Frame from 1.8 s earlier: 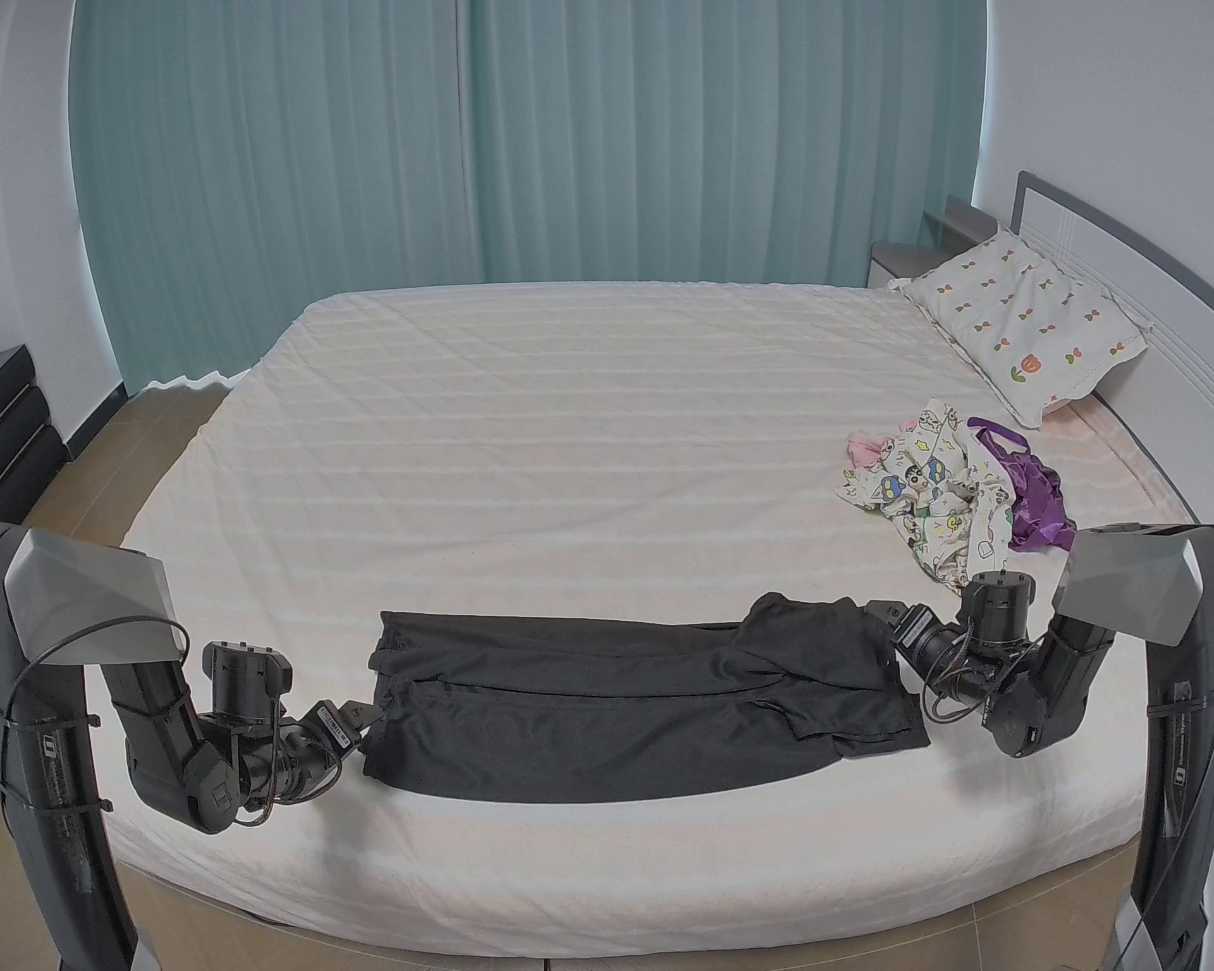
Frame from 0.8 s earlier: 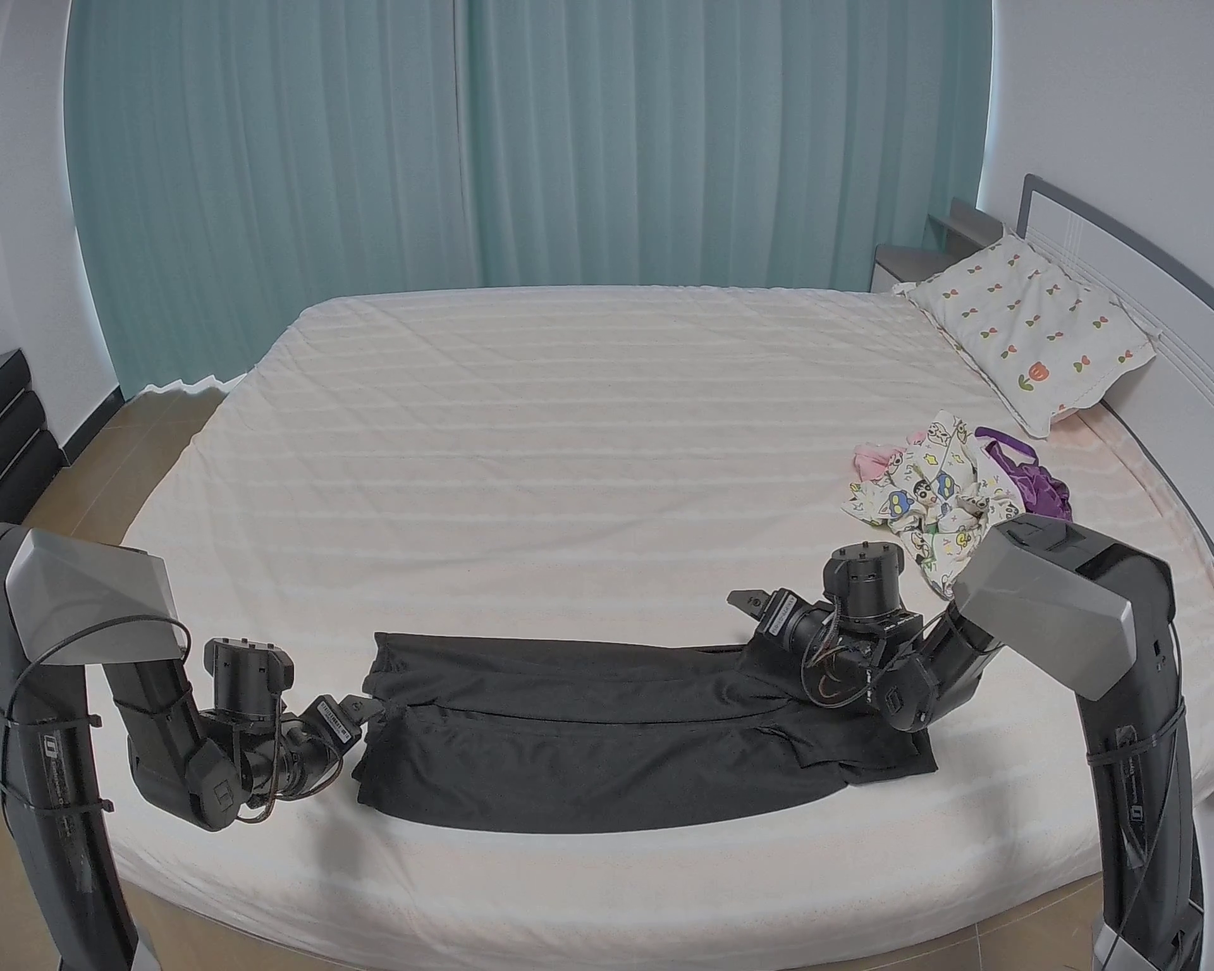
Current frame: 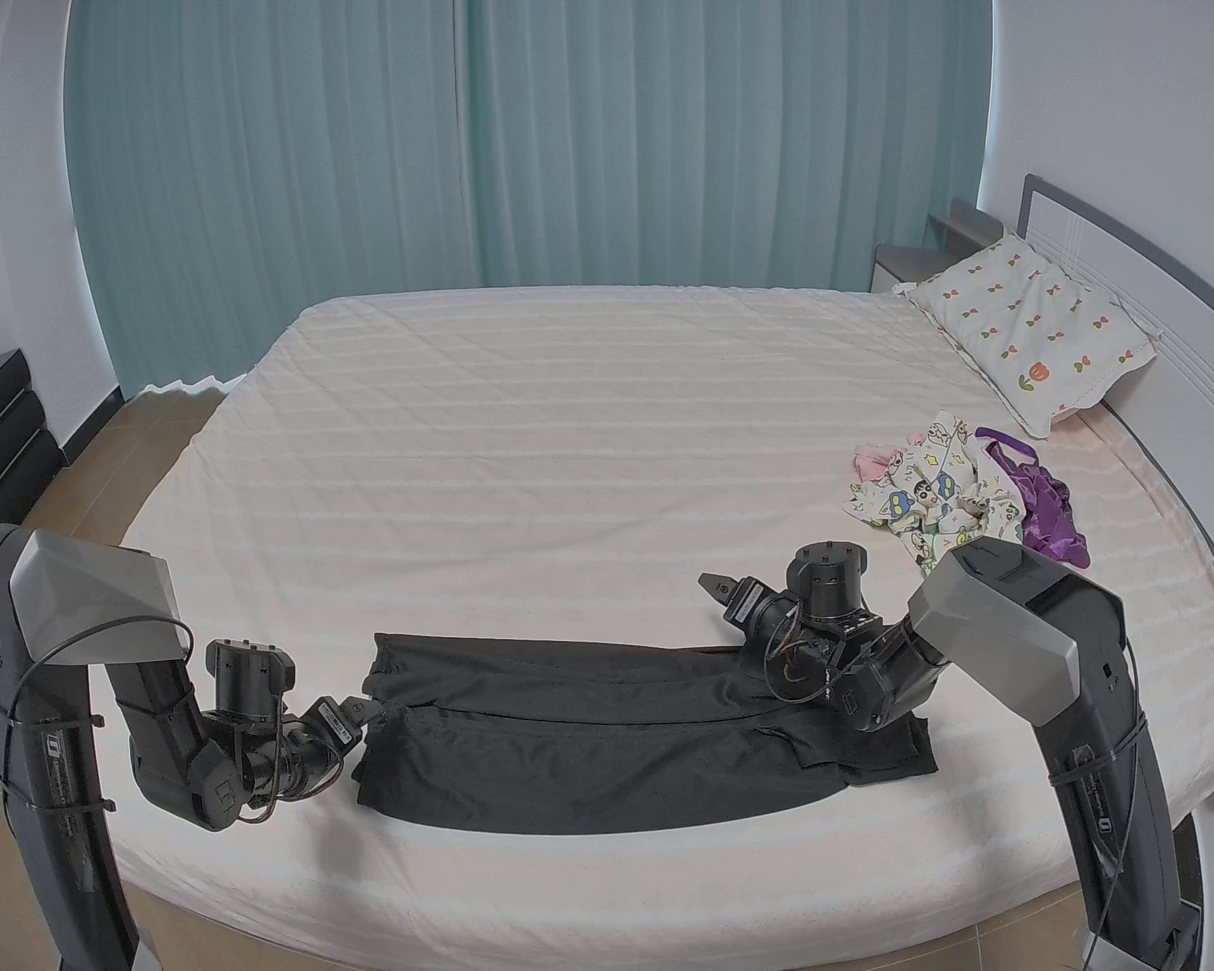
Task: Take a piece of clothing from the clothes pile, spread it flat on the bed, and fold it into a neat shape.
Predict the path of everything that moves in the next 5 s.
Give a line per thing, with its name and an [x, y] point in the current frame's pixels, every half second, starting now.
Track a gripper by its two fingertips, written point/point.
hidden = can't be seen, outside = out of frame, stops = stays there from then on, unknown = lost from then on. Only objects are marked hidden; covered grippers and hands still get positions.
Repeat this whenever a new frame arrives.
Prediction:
robot's left gripper: [327, 761]/[379, 710] [327, 761]/[379, 710] [327, 761]/[379, 709] [327, 760]/[379, 708] [327, 759]/[380, 708] [326, 753]/[377, 699] [335, 709]/[392, 664] [359, 715]/[429, 693] [373, 715]/[445, 698] [379, 705]/[452, 689] [378, 700]/[452, 684]
robot's right gripper: [707, 577]/[762, 613] [800, 603]/[852, 641] [831, 638]/[882, 668] [874, 676]/[876, 677] [876, 675]/[880, 677] [867, 642]/[917, 672] [900, 632]/[934, 683] [897, 653]/[931, 704] stops

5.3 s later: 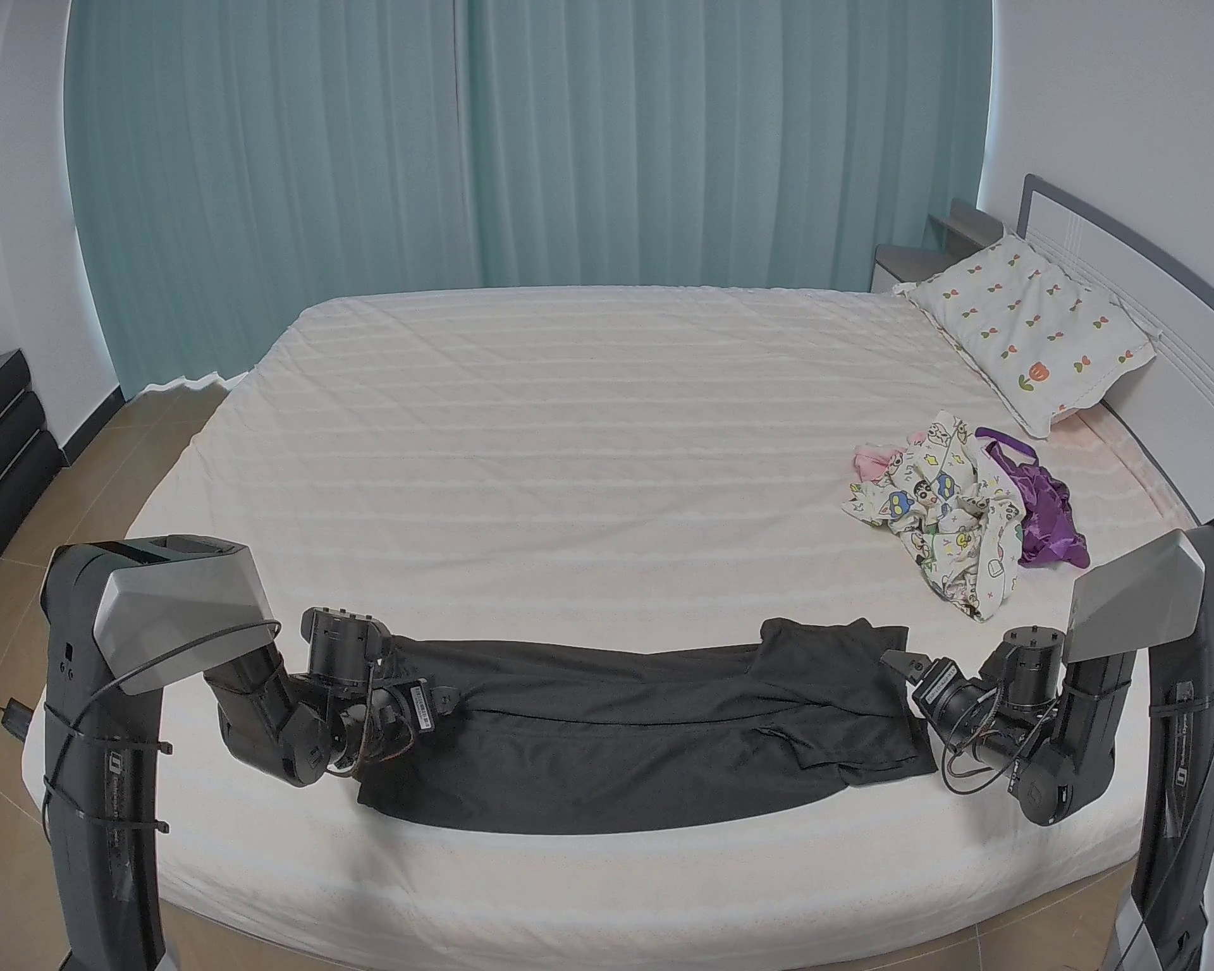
black trousers: [647, 730] [647, 730] [643, 730] [632, 728] [616, 725] [600, 722] [573, 721] [534, 724] [491, 730] [472, 735] [472, 734]
robot's left gripper: [379, 710]/[453, 694] [389, 706]/[462, 691] [415, 710]/[421, 709] [365, 680]/[371, 678] [318, 662]/[323, 660] [369, 667]/[376, 665] [413, 666]/[420, 664] [480, 665]/[488, 663] [538, 668]/[545, 667] [525, 684]/[593, 658] [550, 659]/[623, 596]

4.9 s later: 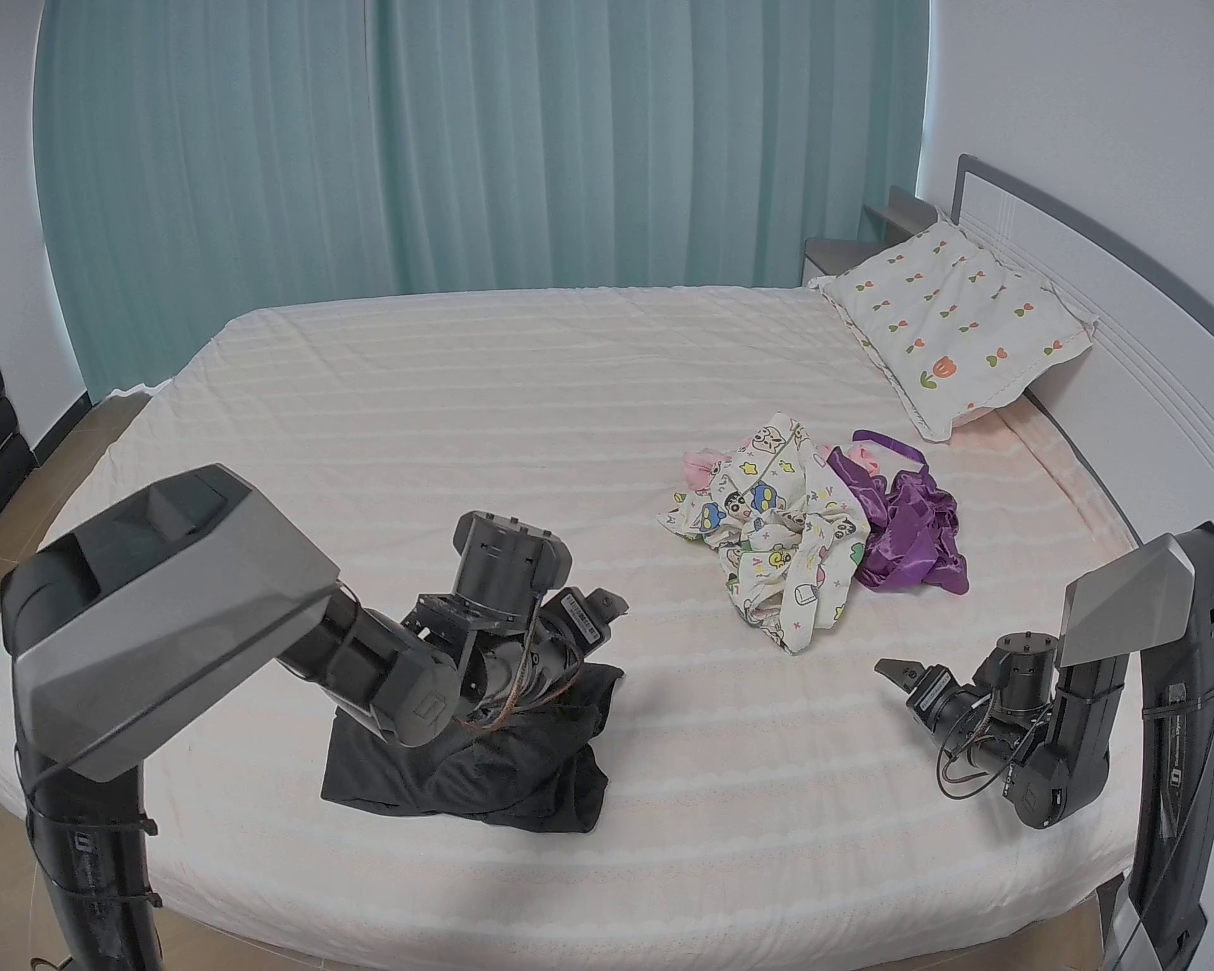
black trousers: [472, 734] [472, 733] [475, 722] [490, 707] [520, 706] [602, 706] [690, 706] [699, 711] [708, 716] stops
robot's left gripper: [543, 666]/[618, 608] [471, 703]/[542, 642] [416, 765]/[486, 708] [401, 762]/[466, 702] [374, 743]/[428, 676] [361, 736]/[411, 667] [359, 737]/[408, 668] [362, 740]/[412, 672] stops
robot's right gripper: [881, 664]/[917, 713] [879, 668]/[916, 717] [873, 672]/[911, 720] [869, 673]/[908, 720] [859, 661]/[900, 708] [815, 645]/[868, 682] [775, 627]/[836, 656] [718, 606]/[783, 634] [688, 631]/[755, 658] [772, 622]/[832, 656] [784, 631]/[851, 645]

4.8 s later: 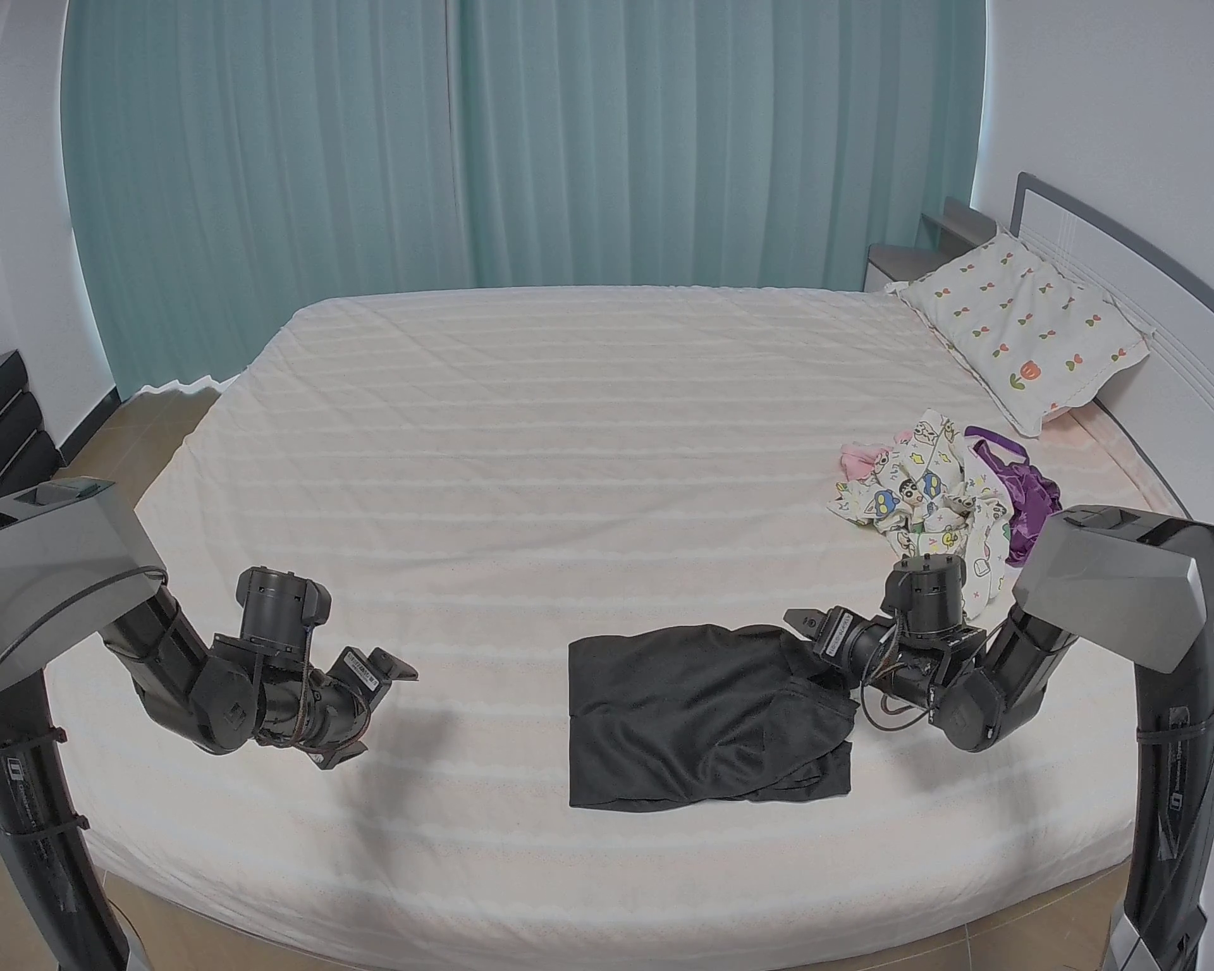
robot's right gripper: [794, 613]/[855, 646] [756, 678]/[825, 669] [790, 703]/[794, 702] [818, 741]/[822, 739] [839, 776]/[844, 775] [819, 748]/[887, 735] [773, 667]/[837, 683] [723, 661]/[791, 681] [781, 612]/[843, 640] [798, 617]/[853, 646] [834, 632]/[837, 633]

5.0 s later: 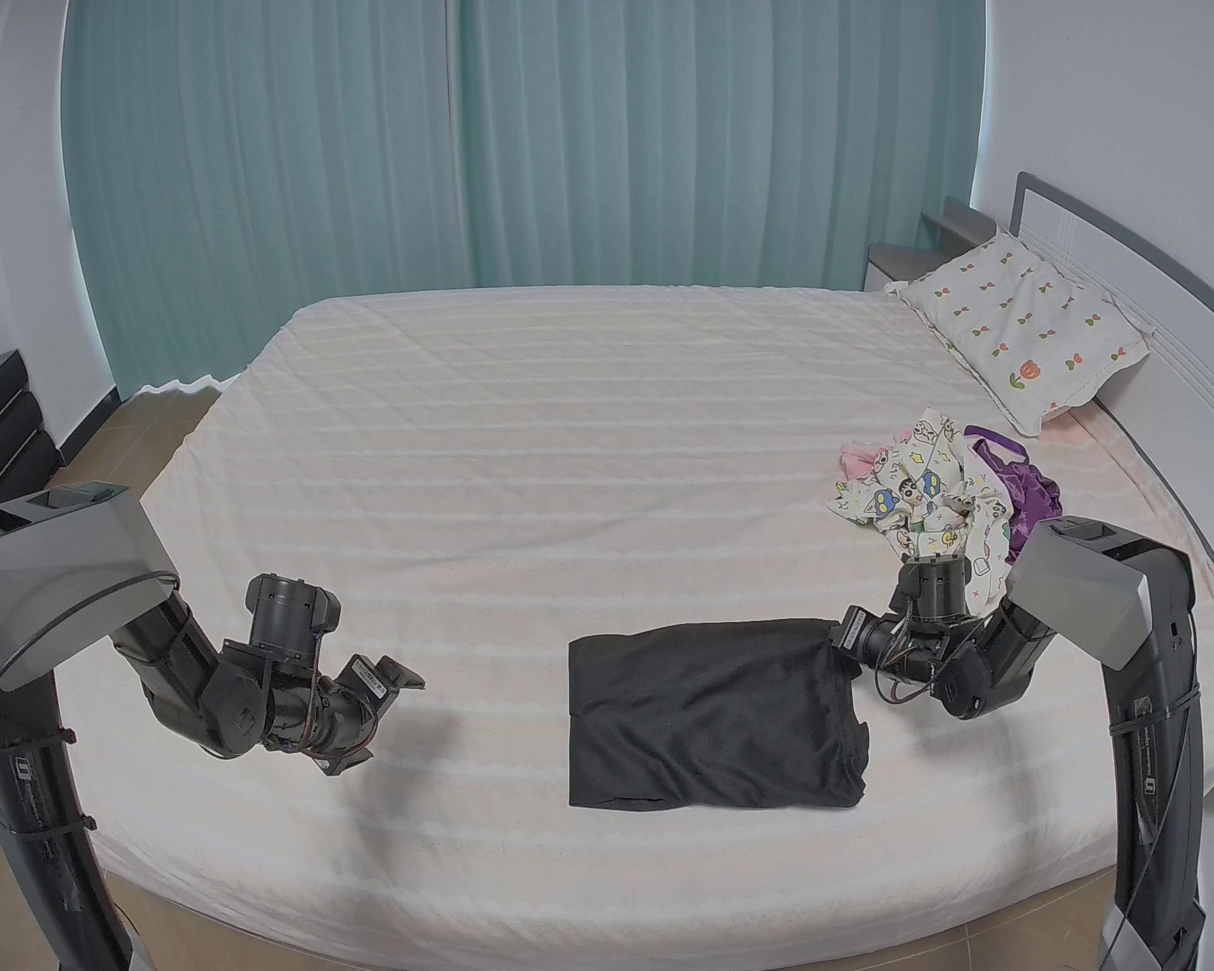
robot's right gripper: [834, 632]/[837, 633] [845, 625]/[848, 627] [832, 619]/[883, 650] [820, 708]/[876, 725] [835, 767]/[845, 768] [863, 785]/[867, 785] [843, 753]/[901, 760] [831, 634]/[885, 661] [817, 616]/[859, 646] [840, 624]/[842, 626] [853, 620]/[856, 622]

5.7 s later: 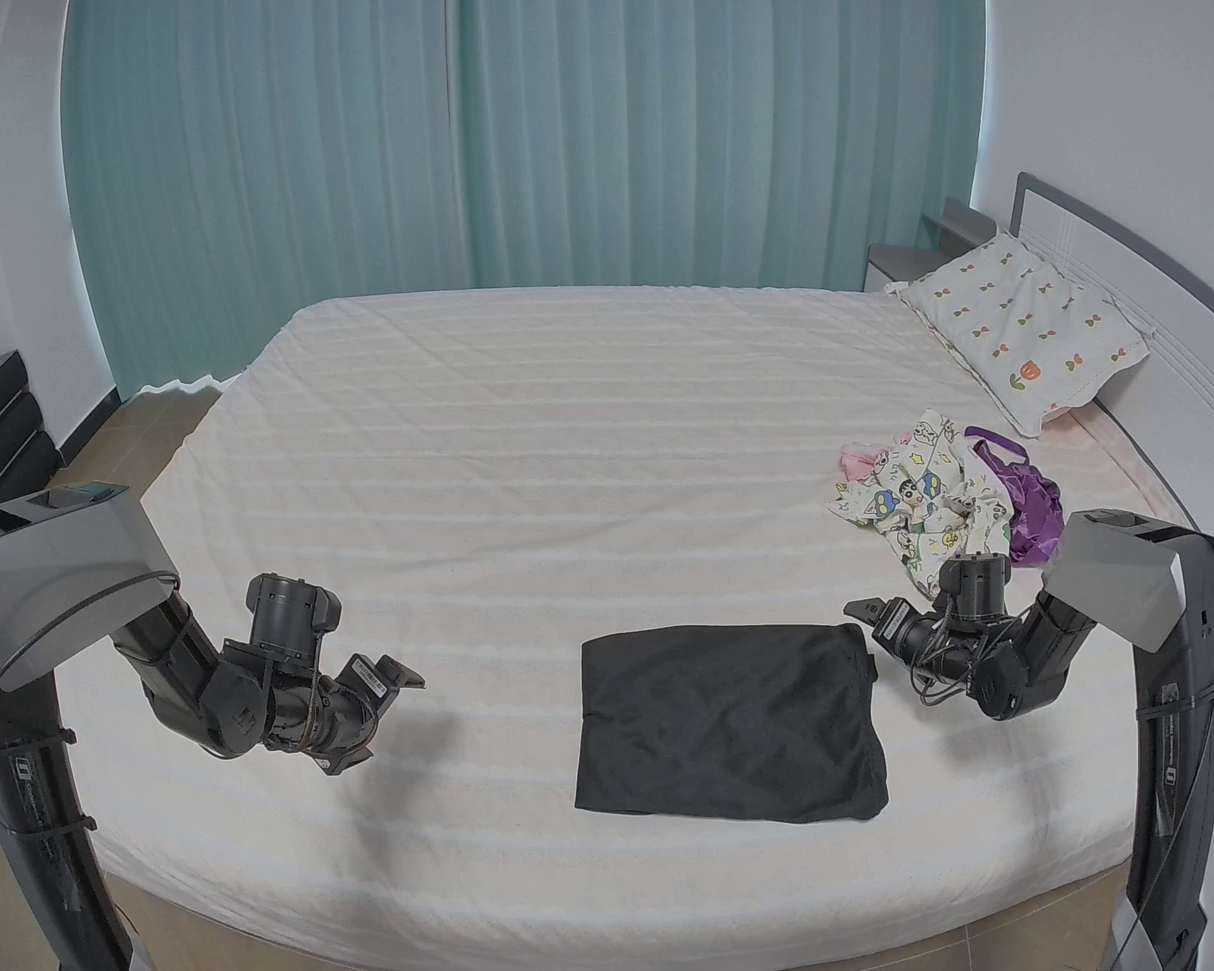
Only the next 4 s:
black trousers: [730, 723] [705, 739] [673, 749] [627, 757] [622, 764] [622, 765] [620, 766] [593, 770] [567, 771]
robot's left gripper: [370, 750]/[420, 683] [371, 752]/[422, 685] [373, 751]/[425, 685] [412, 751]/[483, 709] [443, 747]/[522, 733] [489, 754]/[569, 746] [513, 763]/[520, 762] [477, 758]/[483, 757] [445, 754]/[451, 753]
robot's right gripper: [849, 608]/[895, 650] [874, 621]/[908, 673] [878, 660]/[911, 712] stops

